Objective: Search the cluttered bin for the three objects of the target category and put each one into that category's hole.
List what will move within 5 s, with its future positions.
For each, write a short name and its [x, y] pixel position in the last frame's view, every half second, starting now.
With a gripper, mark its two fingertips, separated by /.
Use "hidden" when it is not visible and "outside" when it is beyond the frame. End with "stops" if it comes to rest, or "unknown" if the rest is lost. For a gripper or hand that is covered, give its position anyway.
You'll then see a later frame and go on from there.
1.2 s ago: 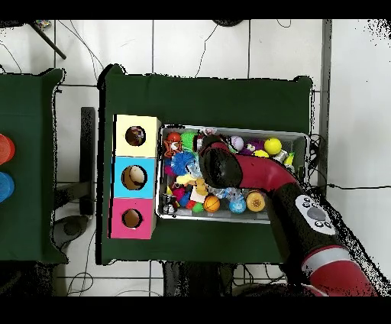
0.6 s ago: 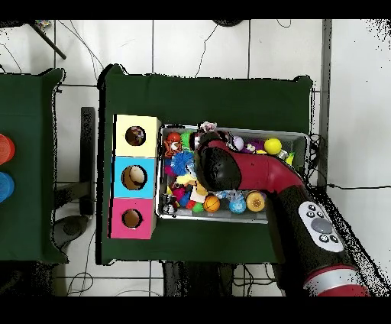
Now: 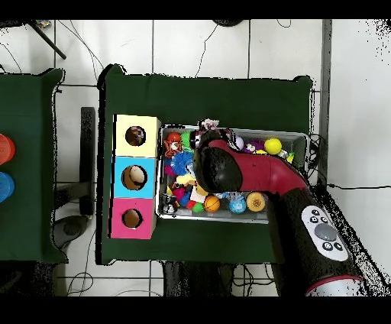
crumpled pink and white wrapper: [210, 125] [205, 123] [191, 122] [175, 123] [161, 123] [154, 124] [149, 125] [141, 126] [137, 127] [136, 127] [142, 130]
gripper: [208, 126]/[208, 126] [205, 125]/[205, 125] [195, 123]/[195, 123] [179, 123]/[179, 123] [163, 125]/[163, 125] [153, 127]/[153, 127] [146, 129]/[146, 129] [138, 130]/[138, 130] [134, 131]/[134, 131] [133, 132]/[133, 132] [141, 134]/[141, 134]

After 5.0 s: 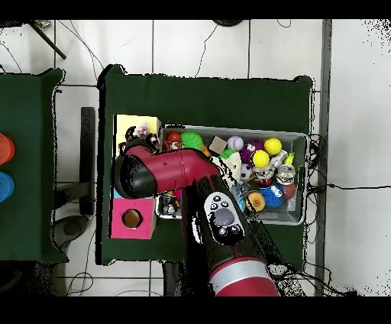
gripper: [141, 134]/[141, 134] [142, 134]/[142, 134] [143, 134]/[143, 134] [143, 133]/[143, 133] [140, 133]/[152, 129] [141, 134]/[153, 129] [141, 135]/[153, 131] [140, 136]/[153, 132] [139, 135]/[152, 131] [139, 134]/[152, 131] [142, 133]/[148, 132]

